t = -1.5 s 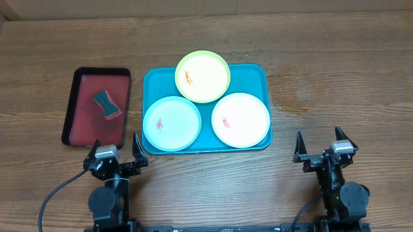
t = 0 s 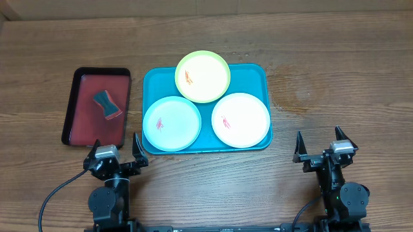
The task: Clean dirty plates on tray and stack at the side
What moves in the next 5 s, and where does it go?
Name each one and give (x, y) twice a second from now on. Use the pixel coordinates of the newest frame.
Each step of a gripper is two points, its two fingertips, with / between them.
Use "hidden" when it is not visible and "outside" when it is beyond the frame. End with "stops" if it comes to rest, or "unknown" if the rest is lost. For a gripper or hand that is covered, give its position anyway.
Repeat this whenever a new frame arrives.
robot's left gripper: (100, 141)/(134, 134) (100, 141)/(134, 134) (100, 141)/(134, 134) (100, 141)/(134, 134) (100, 141)/(134, 134) (100, 141)/(134, 134) (100, 141)/(134, 134) (100, 141)/(134, 134) (99, 128)/(134, 127) (77, 118)/(119, 116) (73, 75)/(113, 68)

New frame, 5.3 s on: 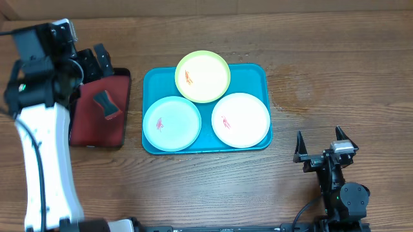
green and pink sponge: (107, 104) (107, 104) (107, 104) (107, 105) (107, 107) (105, 107) (103, 105) (96, 100) (87, 93) (86, 102) (122, 109)
robot's left gripper: (73, 69)/(108, 57) (81, 93)/(107, 75) (88, 106)/(112, 90) (104, 103)/(105, 103) (96, 125)/(119, 111) (95, 118)/(117, 105) (99, 105)/(109, 100) (96, 95)/(96, 95) (83, 79)/(83, 79) (84, 96)/(84, 96) (123, 102)/(123, 102)

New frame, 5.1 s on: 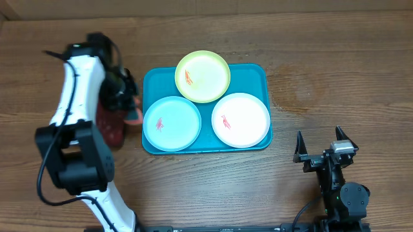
green and pink sponge: (133, 112) (174, 121) (178, 125) stops
robot's left gripper: (136, 107)/(136, 107) (177, 115)/(177, 115) (174, 121)/(183, 118) (134, 90)/(164, 77) (130, 89)/(160, 77) (129, 90)/(160, 78) (129, 92)/(160, 79) (133, 91)/(155, 81) (136, 95)/(157, 87) (165, 114)/(177, 110) (173, 122)/(180, 120)
robot's right gripper: (299, 131)/(335, 127) (299, 131)/(335, 127) (299, 131)/(335, 127) (300, 130)/(336, 125) (298, 136)/(338, 117) (273, 82)/(298, 63) (224, 85)/(250, 84) (194, 106)/(206, 104) (196, 116)/(205, 115) (200, 119)/(203, 119) (200, 119)/(203, 119)

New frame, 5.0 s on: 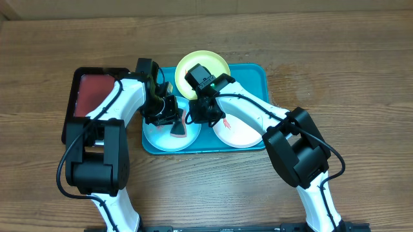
green and pink sponge: (178, 124) (166, 128) (168, 124) (165, 124) (159, 127) (153, 130) (131, 120) (99, 101) (84, 106) (76, 110) (77, 109)
light blue plate: (172, 124) (172, 124) (172, 124) (172, 124) (171, 123) (170, 123) (169, 114) (168, 101) (169, 95) (178, 93) (217, 93)
robot's left gripper: (173, 122)/(180, 120) (159, 123)/(159, 123) (160, 106)/(160, 106) (143, 122)/(143, 122) (181, 116)/(181, 116) (160, 132)/(160, 132) (133, 100)/(133, 100) (93, 94)/(93, 93) (68, 104)/(68, 104) stops
robot's right gripper: (200, 119)/(203, 119) (200, 119)/(203, 119) (200, 119)/(203, 119) (199, 120)/(202, 119) (199, 120)/(202, 120) (199, 120)/(202, 119) (198, 118)/(198, 118) (197, 90)/(197, 90) (181, 81)/(181, 81) (179, 90)/(179, 90) (267, 73)/(267, 73)

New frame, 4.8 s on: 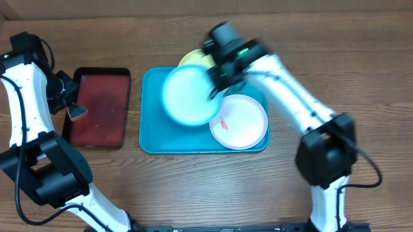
green and pink sponge: (76, 110) (78, 109) (79, 108) (83, 106) (88, 103) (92, 101) (97, 106) (105, 113) (106, 115) (103, 117) (120, 107)
light blue plate: (192, 95) (253, 90) (301, 86) (299, 85) stops
yellow plate: (204, 75) (204, 75) (204, 75) (204, 75) (204, 75) (197, 79) (181, 93) (172, 105) stops
robot's left gripper: (69, 104)/(70, 104) (71, 103)/(72, 103) (72, 103)/(72, 102) (72, 101)/(72, 101) (86, 95)/(86, 95) (86, 95)/(86, 95) (89, 98)/(89, 98) (100, 106)/(100, 106) (97, 116)/(97, 116) (97, 112)/(97, 112) (95, 102)/(95, 102)
robot's right gripper: (222, 80)/(222, 80) (306, 77)/(306, 77) (322, 92)/(329, 96) (313, 55)/(328, 61) (234, 53)/(252, 50) (217, 74)/(221, 73) (205, 88)/(205, 88) (199, 99)/(199, 99) (198, 100)/(198, 100) stops

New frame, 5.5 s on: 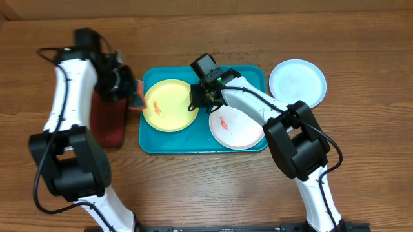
green and pink sponge: (137, 97) (164, 100) (168, 103) (161, 104) (164, 99) (158, 99) (157, 98) (164, 97) (158, 92) (155, 93) (156, 100)
robot's left gripper: (138, 93)/(138, 93) (165, 95)/(165, 95) (159, 101)/(159, 101) (155, 95)/(156, 95) (169, 93)/(169, 93) (168, 108)/(168, 108) (152, 88)/(152, 88) (171, 92)/(171, 92) (147, 88)/(147, 88) (178, 84)/(179, 84) (167, 101)/(167, 101)

